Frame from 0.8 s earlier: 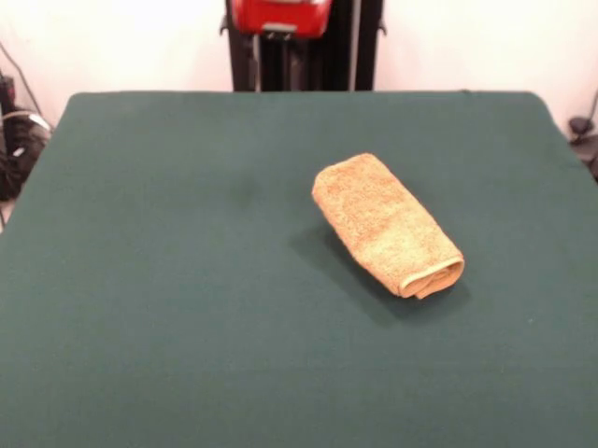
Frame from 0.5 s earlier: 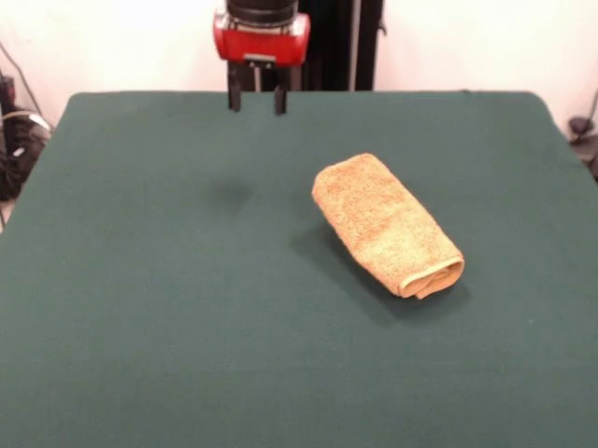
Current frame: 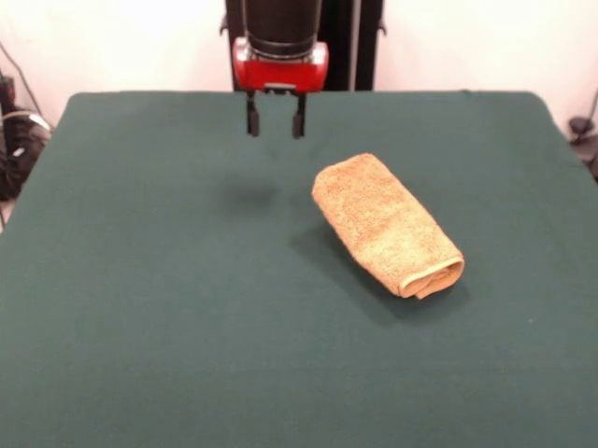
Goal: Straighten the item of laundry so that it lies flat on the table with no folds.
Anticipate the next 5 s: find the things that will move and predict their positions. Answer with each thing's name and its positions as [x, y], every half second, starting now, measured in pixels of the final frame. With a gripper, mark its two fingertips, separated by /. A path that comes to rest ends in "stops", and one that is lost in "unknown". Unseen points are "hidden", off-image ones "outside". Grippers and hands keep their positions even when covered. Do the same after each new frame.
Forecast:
orange towel: [386, 227] [386, 227] [386, 227] [386, 227] [382, 271] [364, 288] [362, 288] [348, 307] [355, 330] [366, 338] [375, 341]
gripper: [299, 137]/[267, 135] [327, 159]/[295, 158] [362, 182]/[331, 182] [369, 193]/[338, 192] [370, 218]/[333, 212] [358, 214]/[319, 205] [330, 231]/[295, 222] [315, 265]/[279, 259] [327, 283]/[290, 280] [369, 282]/[331, 284] [367, 288]/[364, 288]

